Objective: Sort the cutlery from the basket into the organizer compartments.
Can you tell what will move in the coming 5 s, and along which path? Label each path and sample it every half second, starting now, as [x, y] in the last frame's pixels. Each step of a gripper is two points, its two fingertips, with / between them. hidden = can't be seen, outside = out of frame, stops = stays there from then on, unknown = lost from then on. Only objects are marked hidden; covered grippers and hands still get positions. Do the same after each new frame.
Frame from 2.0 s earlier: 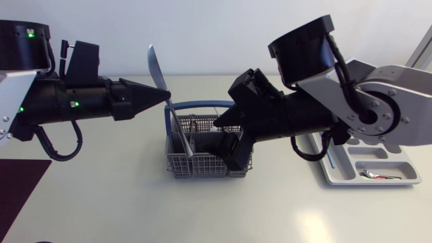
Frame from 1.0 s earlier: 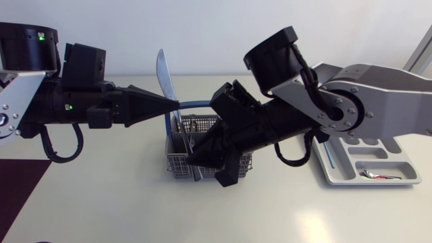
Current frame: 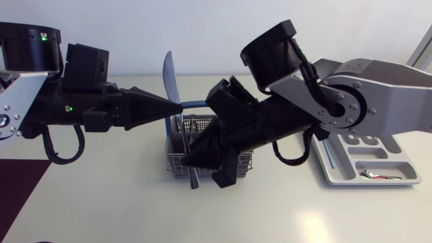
silver table knife: [181, 119] [180, 120] [208, 121] [275, 99] [346, 101] [377, 103] [376, 112] [375, 119] hidden hidden hidden
robot's left gripper: [183, 115]/[183, 115] [183, 115]/[183, 116] [147, 65]/[155, 68] [144, 73]/[164, 82] [166, 87]/[191, 108] [174, 95]/[198, 119] [176, 100]/[200, 126] [178, 111]/[201, 137] [188, 121]/[209, 147] [184, 120]/[205, 144] [178, 121]/[198, 144]
robot's right gripper: [179, 165]/[184, 156] [185, 161]/[185, 160] [215, 154]/[216, 153] [275, 130]/[276, 130] [341, 124]/[342, 124] [375, 122]/[376, 122] [385, 130]/[386, 130] [374, 137]/[378, 137] [368, 125]/[388, 123] [304, 110]/[327, 98] [242, 136]/[262, 118]

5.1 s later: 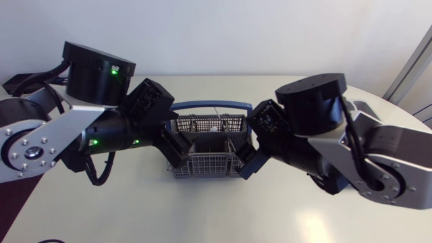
silver table knife: [226, 134] [226, 134] [226, 134] [226, 136] [229, 136] [234, 136] [289, 110] [351, 89] [386, 108] [399, 108] [400, 112]
robot's right gripper: [236, 142]/[255, 124] [220, 142]/[238, 126] [223, 137]/[236, 126] [226, 132]/[228, 131] [229, 140]/[229, 140] [228, 132]/[228, 132] [259, 90]/[259, 90] [343, 87]/[343, 87] [384, 103]/[384, 103] [395, 109]/[395, 109] [393, 115]/[393, 115]

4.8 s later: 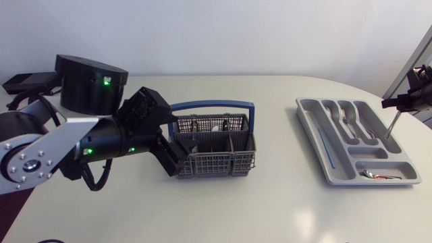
silver table knife: [401, 109] [399, 118] [388, 121] [376, 124] [367, 127] [367, 127] [367, 127] [367, 127] hidden hidden hidden
gray cutlery basket with blue handle: [212, 142] [212, 142] [212, 142] [212, 142] [212, 142] [212, 142] [212, 144] [212, 152] [214, 154] [217, 154] [219, 153]
small white spoon: [215, 136] [215, 136] [215, 136] [215, 136] [215, 136] [215, 136] [216, 138] [216, 147] hidden hidden hidden
robot's left gripper: [177, 124]/[198, 150] [179, 125]/[199, 152] [179, 126]/[199, 152] [176, 128]/[197, 154] [166, 125]/[187, 152] [155, 145]/[168, 163] [175, 163]/[175, 164] [169, 154]/[169, 154] [168, 151]/[168, 151] [178, 143]/[178, 143] [173, 135]/[173, 135]
robot's right gripper: [396, 110]/[396, 110] [394, 120]/[394, 120] [382, 118]/[382, 118] [370, 122]/[371, 122] [368, 115]/[376, 114] [308, 101]/[315, 98] [260, 104]/[260, 104] [239, 125]/[239, 125] [267, 131]/[267, 131] [255, 160]/[255, 160] [256, 154]/[260, 151]

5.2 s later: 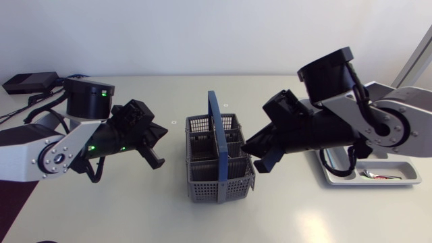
small white spoon: hidden hidden hidden hidden [240, 140] [275, 131] [331, 122] [376, 146] [387, 167] [384, 173] hidden
robot's left gripper: [167, 136]/[168, 136] [164, 145]/[165, 147] [164, 145]/[165, 147] [165, 147]/[166, 148] [167, 148]/[168, 150] [165, 147]/[166, 148] [165, 148]/[166, 149] [171, 152]/[172, 154] [175, 155]/[175, 157] [173, 146]/[173, 147] [170, 123]/[170, 124]
robot's right gripper: [242, 150]/[247, 145] [224, 152]/[230, 144] [221, 153]/[226, 146] [220, 149]/[221, 147] [232, 134]/[232, 134] [254, 108]/[254, 108] [329, 114]/[329, 114] [370, 142]/[370, 142] [381, 162]/[381, 162] [379, 173]/[391, 165] [329, 153]/[334, 148]

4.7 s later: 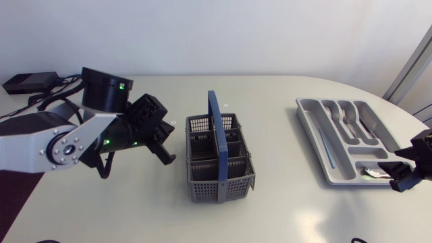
robot's left gripper: [173, 133]/[173, 134] [171, 124]/[171, 124] [186, 129]/[186, 129] [200, 125]/[200, 125] [162, 141]/[162, 141] [170, 175]/[170, 175] [175, 177]/[175, 177] [170, 167]/[170, 167] [166, 173]/[166, 173] stops
robot's right gripper: [375, 166]/[393, 154] [294, 158]/[295, 156] [251, 179]/[251, 178] [235, 184]/[235, 184] [265, 126]/[265, 126] [250, 115]/[250, 115] [256, 127]/[256, 127] [245, 114]/[251, 111] [238, 133]/[247, 127] [236, 129]/[244, 124] [236, 127]/[243, 123]

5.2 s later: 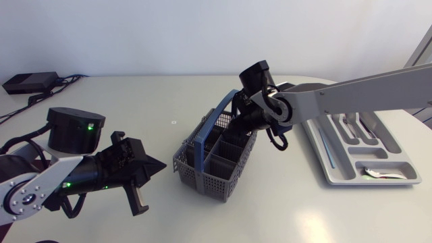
gray cutlery basket with blue handle: [215, 151] [215, 150] [214, 145] [213, 142] [212, 141] [213, 141] [214, 143] stops
small metal spoon: hidden hidden hidden hidden hidden hidden hidden [236, 132] [257, 115] [262, 126] [252, 137]
robot's left gripper: [166, 172]/[166, 172] [166, 172]/[166, 172] [165, 174]/[165, 174] [165, 174]/[165, 174] [165, 176]/[165, 176] [164, 176]/[164, 176] [165, 178]/[165, 178] [165, 178]/[165, 178] [164, 182]/[164, 182] [197, 162]/[198, 165] [231, 144]/[234, 151]
robot's right gripper: [238, 128]/[243, 125] [233, 125]/[239, 122] [233, 121]/[235, 120] [235, 120]/[237, 119] [230, 120]/[234, 118] [231, 117]/[231, 117] [239, 118]/[239, 118] [243, 109]/[243, 109] [255, 108]/[255, 108] [259, 115]/[259, 115] [246, 128]/[246, 128]

